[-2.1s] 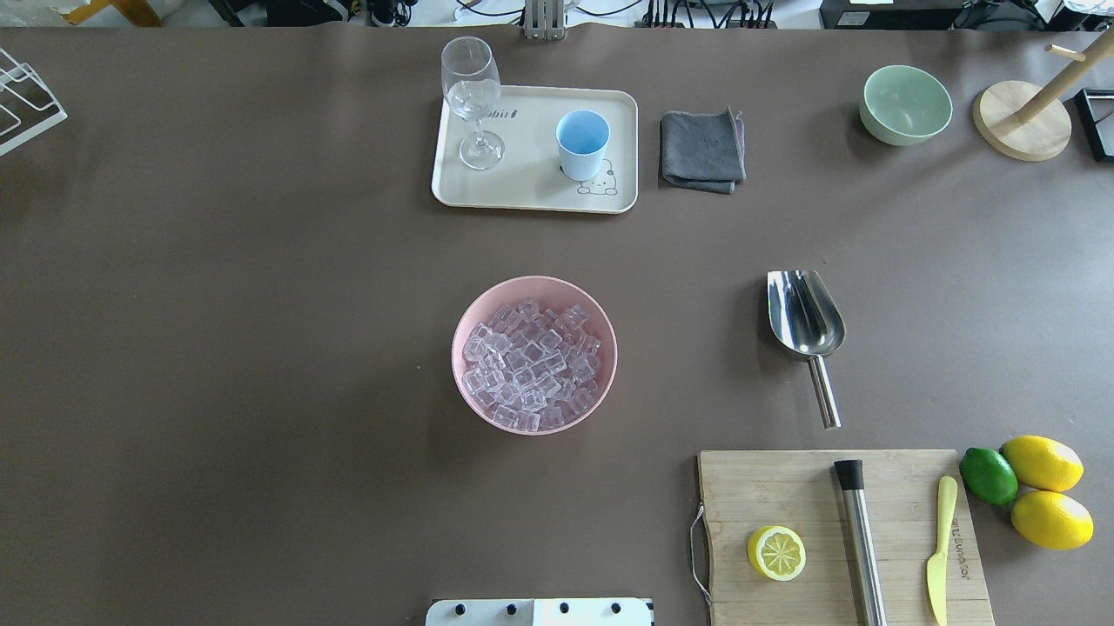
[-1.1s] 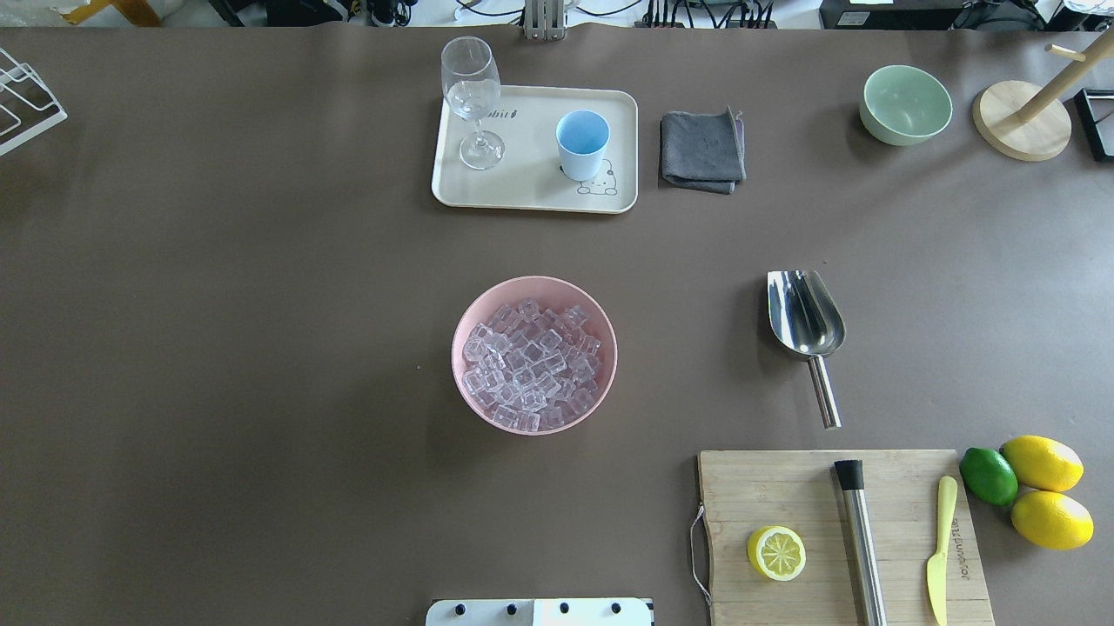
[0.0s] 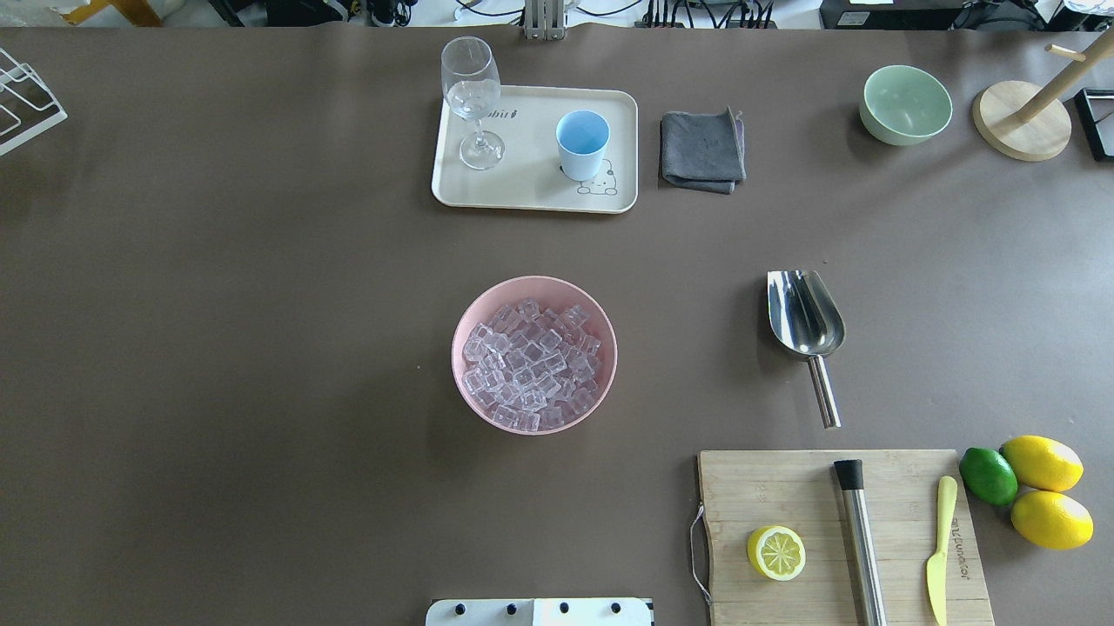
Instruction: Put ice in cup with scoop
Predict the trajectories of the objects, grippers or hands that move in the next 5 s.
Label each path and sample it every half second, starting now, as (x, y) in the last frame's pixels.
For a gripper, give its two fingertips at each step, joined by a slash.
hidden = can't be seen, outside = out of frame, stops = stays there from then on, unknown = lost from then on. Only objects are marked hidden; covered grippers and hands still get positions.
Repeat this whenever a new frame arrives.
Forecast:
metal scoop: (809, 332) (809, 332) (809, 332) (809, 332) (809, 332) (809, 332) (815, 326) (836, 292) (870, 225) (858, 232) (842, 233)
robot's left gripper: outside outside outside/(40, 277) (115, 254)/(152, 295) (205, 267)/(233, 320) (276, 293)/(303, 354) (338, 334)/(355, 398) (357, 325)/(364, 390) (384, 313)/(382, 379) (399, 324)/(395, 390) (403, 320)/(400, 386)
robot's right gripper: (1091, 236)/outside (954, 285)/(1024, 286) (841, 347)/(912, 347) (798, 385)/(867, 383) (789, 404)/(850, 399) (799, 408)/(831, 406) (809, 410)/(824, 409) (834, 375)/(849, 373) (898, 307)/(913, 300) (907, 307)/(920, 297) (907, 296)/(918, 284)

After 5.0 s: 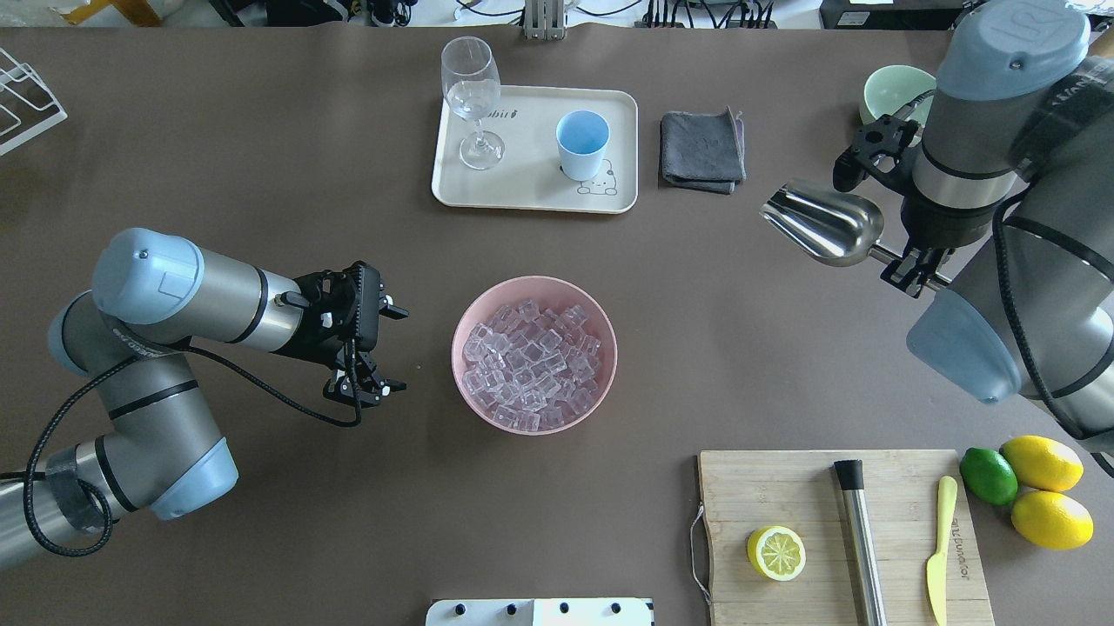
metal scoop: (841, 233) (812, 248) (782, 264) hidden hidden hidden hidden (599, 370) (585, 372) (579, 381) (581, 387)
robot's left gripper: (404, 319)/(401, 385) (428, 310)/(425, 373) (440, 314)/(437, 377) (441, 328)/(441, 390) (442, 336)/(443, 398) (444, 335)/(445, 396) (444, 335)/(445, 397) (448, 338)/(449, 399) (454, 340)/(457, 403) stops
robot's right gripper: (907, 294)/(918, 282) (897, 280)/(905, 265) (888, 301)/(897, 285) (845, 348)/(854, 331) (775, 394)/(786, 377) (739, 424)/(751, 406) (707, 427)/(718, 409) (688, 421)/(699, 403) (674, 430)/(685, 412) (668, 440)/(678, 423) (681, 446)/(690, 429)

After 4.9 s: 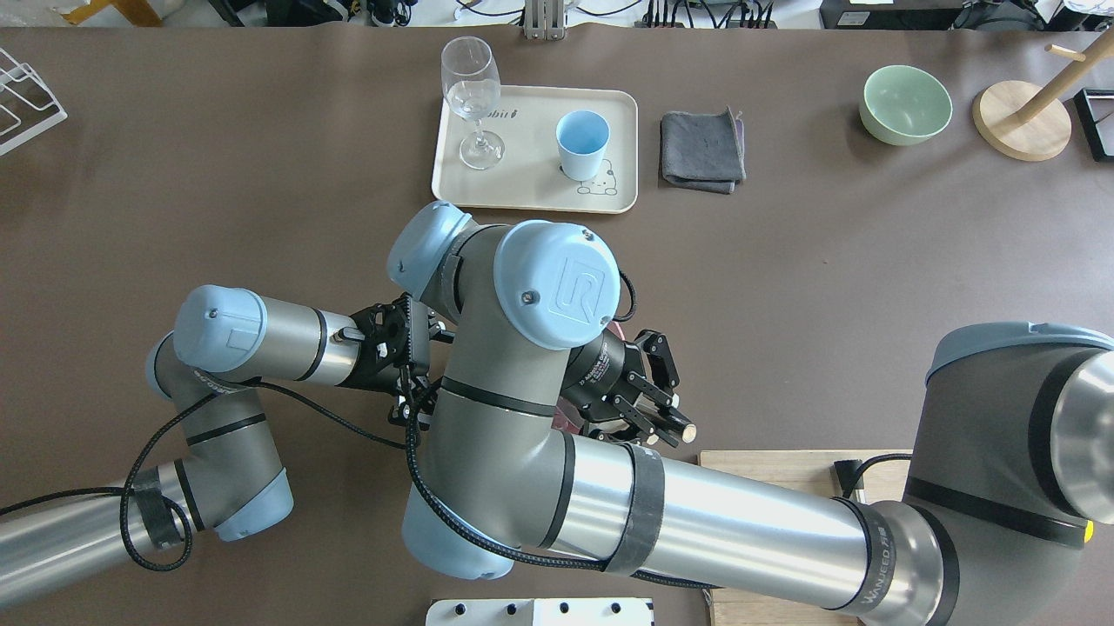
metal scoop: (581, 386) (579, 389) (564, 383) (564, 386) (564, 386) (567, 388) (572, 390) (573, 388) (576, 380) (580, 360) (585, 339)
pink bowl of ice: (552, 367) (553, 370) (548, 373) (548, 375) (545, 372) (546, 372) (544, 369) (537, 363) stops
clear ice cubes: hidden (531, 367) (520, 362) (520, 363) (520, 363) (524, 365) (531, 366) (535, 363) (540, 356) (547, 338) (554, 320)
robot's left gripper: (457, 344)/(460, 406) (456, 342)/(459, 405) (453, 342)/(456, 405) (450, 343)/(453, 406) (447, 343)/(450, 405) (448, 337)/(452, 400) (448, 318)/(452, 381) (434, 294)/(439, 357) (431, 291)/(436, 354) (430, 296)/(434, 358) (428, 300)/(431, 362)
robot's right gripper: (676, 444)/(686, 428) (687, 449)/(695, 433) (669, 451)/(678, 436) (669, 452)/(677, 437) (666, 452)/(675, 436) (665, 449)/(673, 434) (657, 444)/(665, 430) (658, 443)/(666, 429) (659, 435)/(667, 419) (659, 424)/(668, 409) (656, 415)/(665, 401)

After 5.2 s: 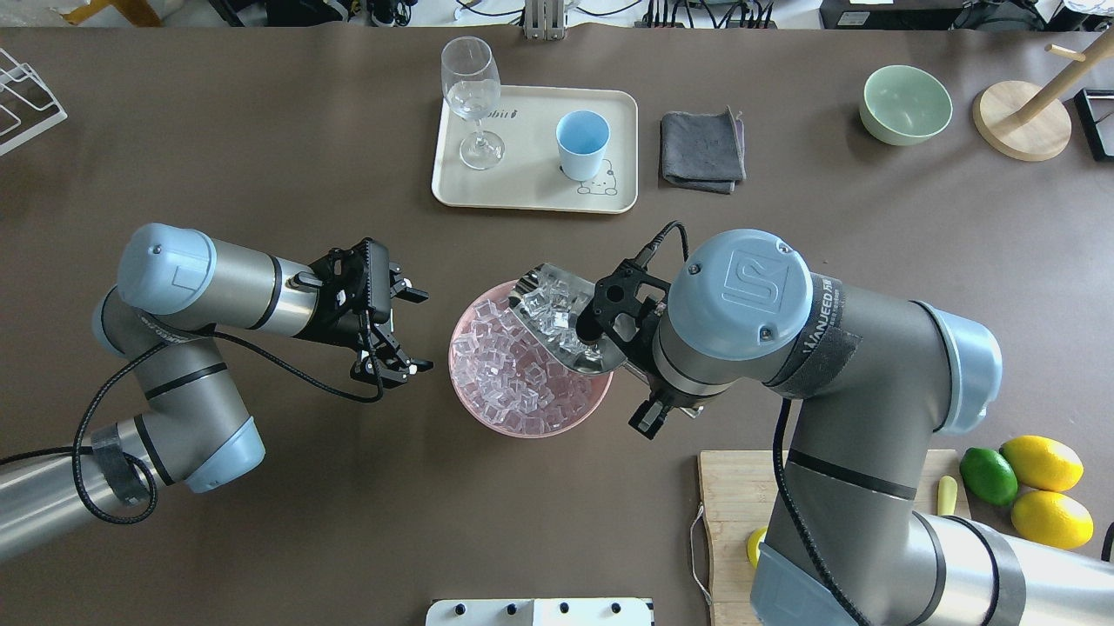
metal scoop: (587, 332) (615, 286) (655, 231) (672, 187) (654, 155) (623, 145) hidden hidden hidden hidden hidden
clear ice cubes: (557, 313) (592, 270) (636, 214) (656, 172) (640, 144) (604, 133) hidden hidden hidden hidden hidden
robot's right gripper: (658, 406)/(667, 392) (668, 378)/(680, 366) (701, 322)/(714, 313) (716, 270)/(729, 263) (690, 238)/(705, 231) (666, 224)/(681, 217) (661, 221)/(675, 213) (663, 219)/(676, 211) (668, 207)/(682, 198) (665, 202)/(680, 193) (674, 204)/(688, 195)

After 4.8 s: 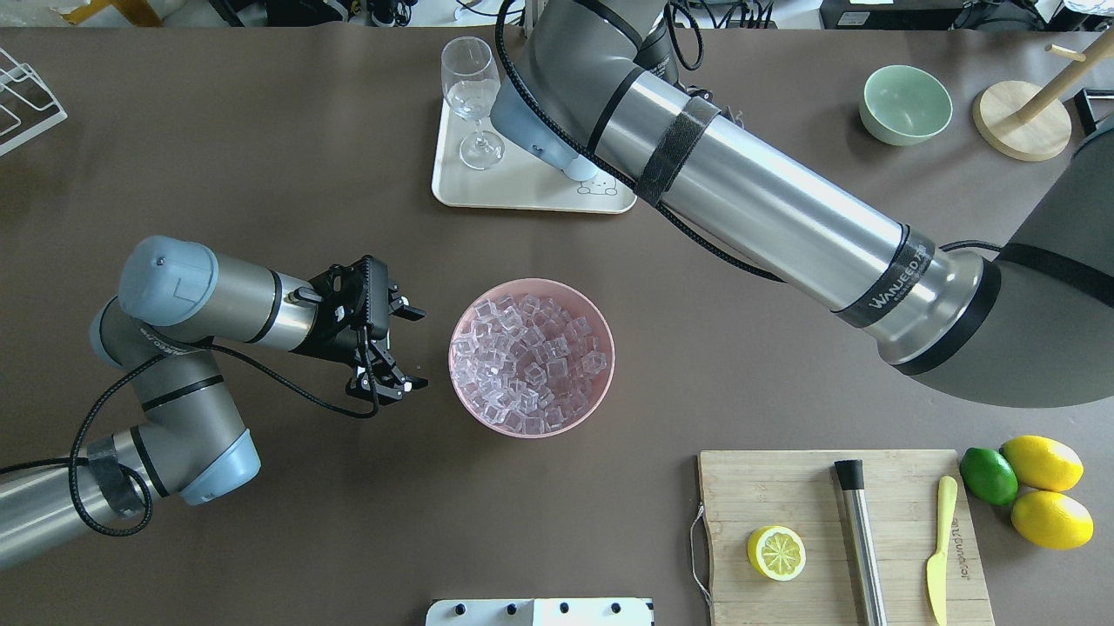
metal scoop: hidden hidden hidden hidden hidden (768, 133) (844, 152) (851, 259) (832, 310) (828, 326) (824, 343)
robot's left gripper: (421, 321)/(422, 383) (421, 321)/(422, 383) (421, 321)/(422, 383) (421, 321)/(422, 383) (400, 306)/(403, 367) (279, 273)/(293, 333) (131, 239)/(163, 291) outside/(30, 271) outside outside outside
robot's right gripper: (669, 203)/(683, 195) (677, 201)/(691, 191) (679, 199)/(693, 189) (686, 202)/(699, 192) (725, 194)/(738, 184) (858, 218)/(873, 208) (901, 260)/(919, 256) (846, 339)/(862, 340) (822, 391)/(838, 392) (819, 417)/(835, 418) (815, 423)/(830, 424)

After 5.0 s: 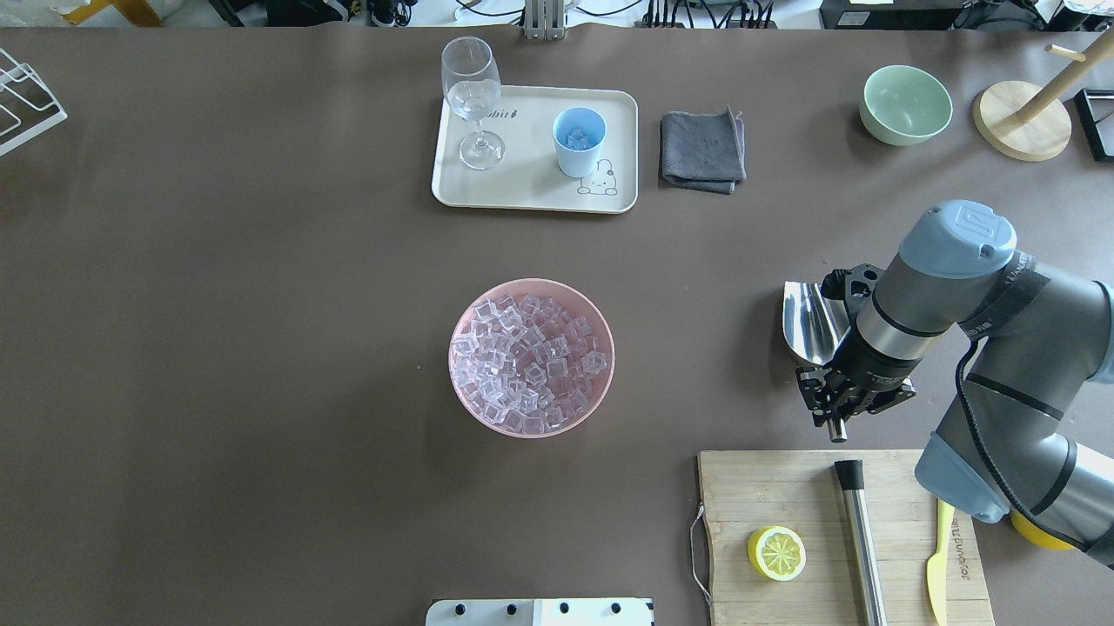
robot's right gripper: (815, 423)/(830, 424) (802, 422)/(832, 424) (785, 410)/(852, 413) (828, 351)/(895, 358) (977, 297)/(1044, 294) outside outside outside stops

